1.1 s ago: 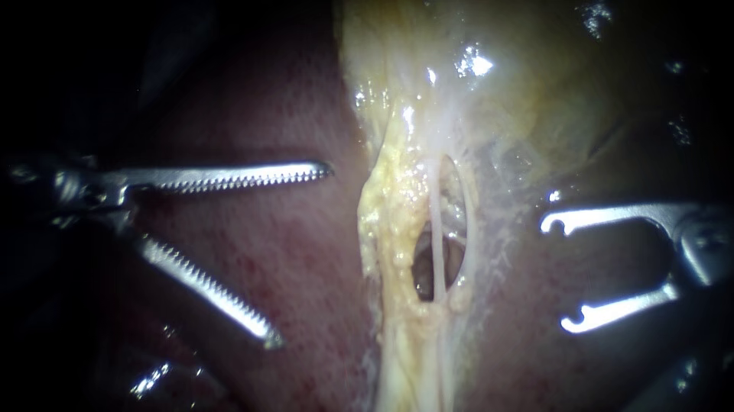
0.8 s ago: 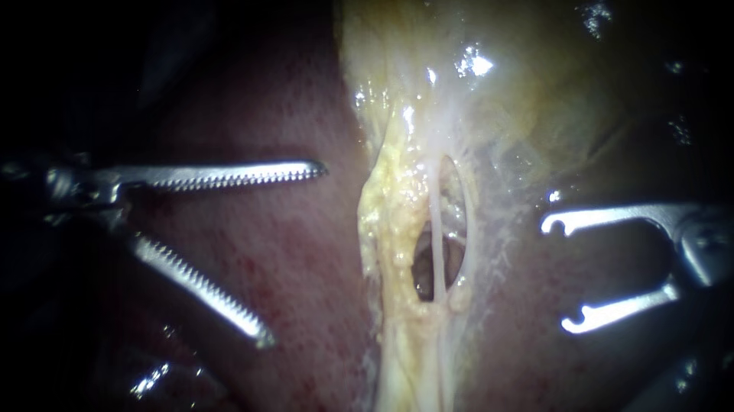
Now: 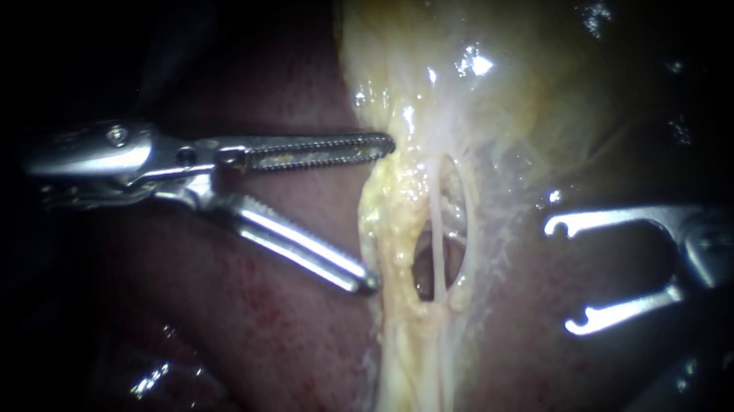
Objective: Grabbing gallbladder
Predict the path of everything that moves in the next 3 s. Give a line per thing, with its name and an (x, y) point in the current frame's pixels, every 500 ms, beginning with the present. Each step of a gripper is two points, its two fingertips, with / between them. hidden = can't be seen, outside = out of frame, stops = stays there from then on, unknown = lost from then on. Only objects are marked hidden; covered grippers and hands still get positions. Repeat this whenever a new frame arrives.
left gripper: (392, 144)/(375, 286) (393, 158)/(383, 276) (388, 146)/(379, 263) (397, 145)/(394, 246) (405, 171)/(409, 220) (406, 185)/(407, 198) (403, 184)/(404, 198)

